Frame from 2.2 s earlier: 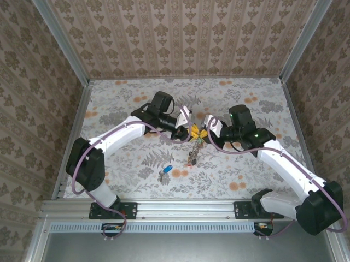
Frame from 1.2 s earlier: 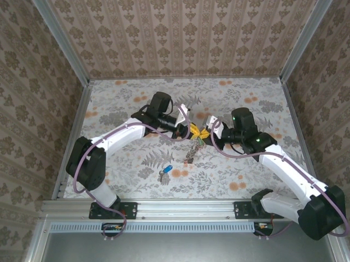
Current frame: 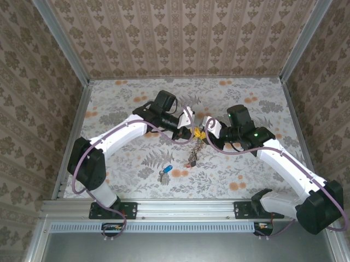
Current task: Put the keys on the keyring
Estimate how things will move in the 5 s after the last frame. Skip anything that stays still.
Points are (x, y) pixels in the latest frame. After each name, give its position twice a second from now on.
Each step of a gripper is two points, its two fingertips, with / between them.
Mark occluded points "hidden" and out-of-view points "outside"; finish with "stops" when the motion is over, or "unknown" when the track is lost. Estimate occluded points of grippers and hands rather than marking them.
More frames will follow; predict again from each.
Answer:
robot's right gripper: (200, 137)/(200, 137) (201, 137)/(201, 137) (201, 138)/(201, 137) (200, 137)/(201, 134) (200, 136)/(200, 135) (201, 136)/(201, 135) (200, 137)/(200, 136) (200, 137)/(201, 135) (199, 136)/(200, 133) (202, 134)/(204, 129) (199, 136)/(201, 132)

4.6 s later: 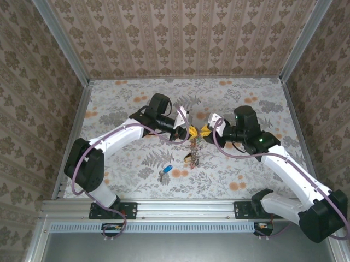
robot's right gripper: (201, 134)/(202, 130) (199, 136)/(200, 132) (199, 136)/(200, 133) (198, 137)/(199, 133) (198, 137)/(199, 134) (198, 139)/(199, 134) (198, 141)/(199, 136) stops

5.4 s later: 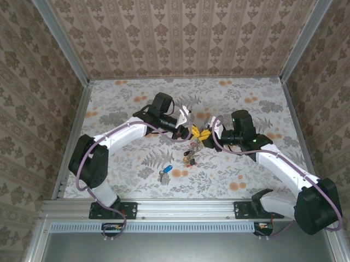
large metal keyring disc with tagged keys: (194, 150) (199, 152) (200, 151) (197, 156) (197, 157) (200, 158) (202, 159) (203, 159) (202, 159) (200, 158) (199, 157)
key with green tag: (199, 141) (201, 142) (204, 144) (201, 147) (206, 153) (214, 159) (216, 162) (215, 165) (214, 165) stops
robot's left gripper: (199, 136)/(199, 136) (198, 137)/(198, 137) (198, 140)/(198, 140) (196, 141)/(196, 141) (208, 148)/(208, 148) (215, 153)/(214, 154) (214, 148)/(214, 151) (196, 151)/(197, 153) (192, 152)/(194, 155) (193, 150)/(194, 152) (193, 149)/(194, 151)
robot's right gripper: (199, 139)/(200, 136) (202, 139)/(202, 138) (204, 141)/(205, 138) (208, 136)/(212, 130) (228, 127)/(235, 126) (232, 135)/(241, 137) (225, 142)/(232, 145) (213, 152)/(220, 154) (213, 154)/(218, 156) (210, 154)/(211, 155) (208, 151)/(210, 152)

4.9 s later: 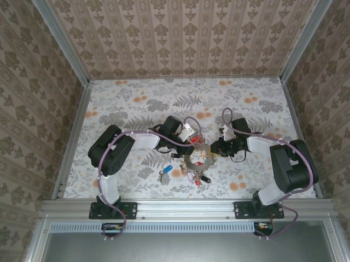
large metal keyring disc with tagged keys: (199, 158) (199, 151) (200, 135) (198, 126) (195, 120) (193, 118) (191, 113) (188, 108) stops
key with green tag: (212, 165) (209, 160) (204, 150) (199, 143) (193, 141) (191, 138) (189, 135) (186, 132) stops
robot's left gripper: (193, 149)/(194, 151) (191, 142)/(194, 144) (161, 101)/(175, 111) (156, 108)/(167, 108) (175, 111)/(180, 110) (181, 110)/(182, 110) (180, 107)/(180, 107) (175, 101)/(175, 101) stops
robot's right gripper: (209, 151)/(210, 152) (210, 146)/(210, 146) (213, 128)/(213, 128) (213, 119)/(213, 119) (209, 113)/(209, 113) (207, 111)/(207, 111) (213, 112)/(216, 113) (216, 123)/(220, 121) (200, 132)/(203, 129) (199, 130)/(202, 127) (198, 130)/(201, 127)

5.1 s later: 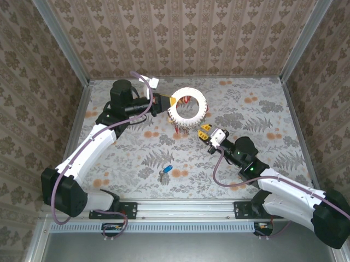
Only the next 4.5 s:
large metal keyring disc with tagged keys: (188, 107) (188, 107) (188, 107) (188, 107) (189, 108) (189, 108) (190, 109) (192, 112) (212, 137) (200, 141)
key with green tag: (185, 131) (186, 133) (186, 134) (186, 132) (186, 130) (188, 130) (189, 129) (193, 130) (211, 147) (198, 149)
robot's left gripper: (174, 99)/(174, 99) (175, 100)/(175, 100) (175, 100)/(175, 100) (175, 100)/(175, 100) (175, 100)/(176, 100) (175, 100)/(175, 100) (173, 101)/(174, 101) (175, 108)/(178, 106) (181, 120)/(185, 118) (175, 115)/(180, 115)
robot's right gripper: (198, 130)/(201, 127) (197, 128)/(199, 126) (197, 127)/(200, 124) (197, 126)/(200, 123) (198, 124)/(200, 122) (199, 123)/(200, 122) (200, 122)/(201, 122) (205, 117)/(205, 117) (212, 125)/(213, 125) (205, 133)/(205, 133)

